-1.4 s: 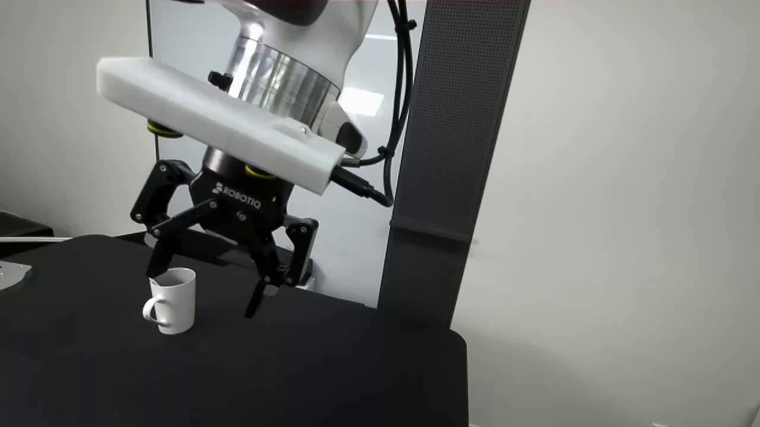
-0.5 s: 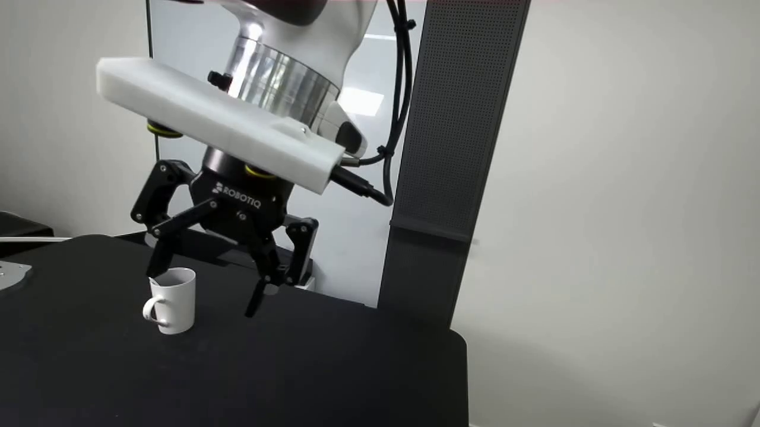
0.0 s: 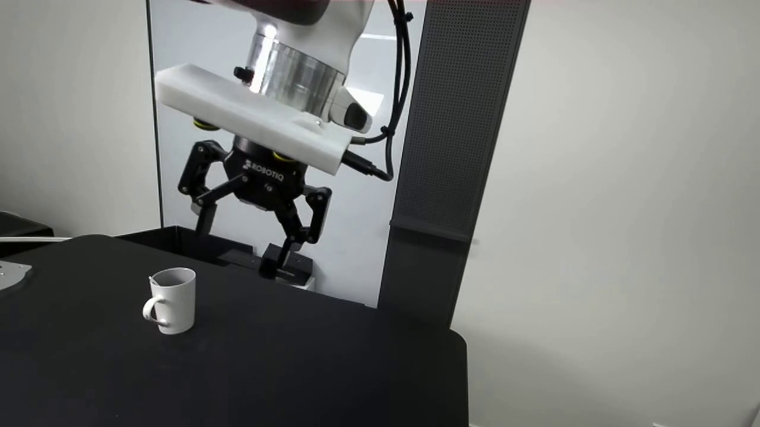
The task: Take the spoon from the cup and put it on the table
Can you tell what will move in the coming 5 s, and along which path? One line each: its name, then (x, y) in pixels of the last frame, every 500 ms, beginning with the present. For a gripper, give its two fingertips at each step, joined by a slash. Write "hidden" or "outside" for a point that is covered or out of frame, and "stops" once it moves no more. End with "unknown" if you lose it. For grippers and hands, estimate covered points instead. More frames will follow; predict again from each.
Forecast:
gripper: (279, 264)/(207, 237) (310, 222)/(256, 203) (285, 199)/(237, 187) (237, 190)/(187, 180) (209, 195)/(155, 190) (188, 205)/(131, 204) (182, 208)/(124, 208) (183, 210)/(126, 211) (187, 217)/(135, 225) (187, 226)/(138, 236) (186, 234)/(139, 245)

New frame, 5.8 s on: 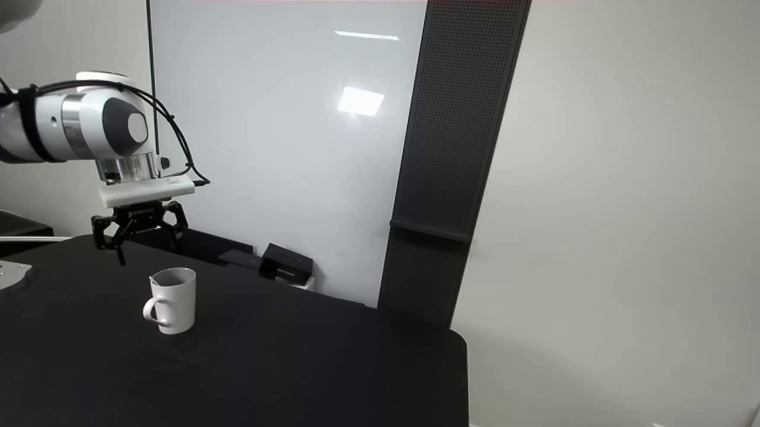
white plastic spoon: (169, 301) (169, 301) (169, 301) (169, 301) (169, 301) (175, 277) (187, 257) (209, 246) (231, 252) (254, 286) (256, 311)
gripper: (174, 249)/(126, 262) (173, 259)/(125, 273) (173, 263)/(126, 277) (162, 273)/(139, 281) (154, 277)/(153, 277) (169, 258)/(169, 258) (175, 226)/(174, 226) (200, 197)/(200, 197) (227, 227)/(226, 227) (245, 268)/(244, 269) (260, 293)/(259, 293)

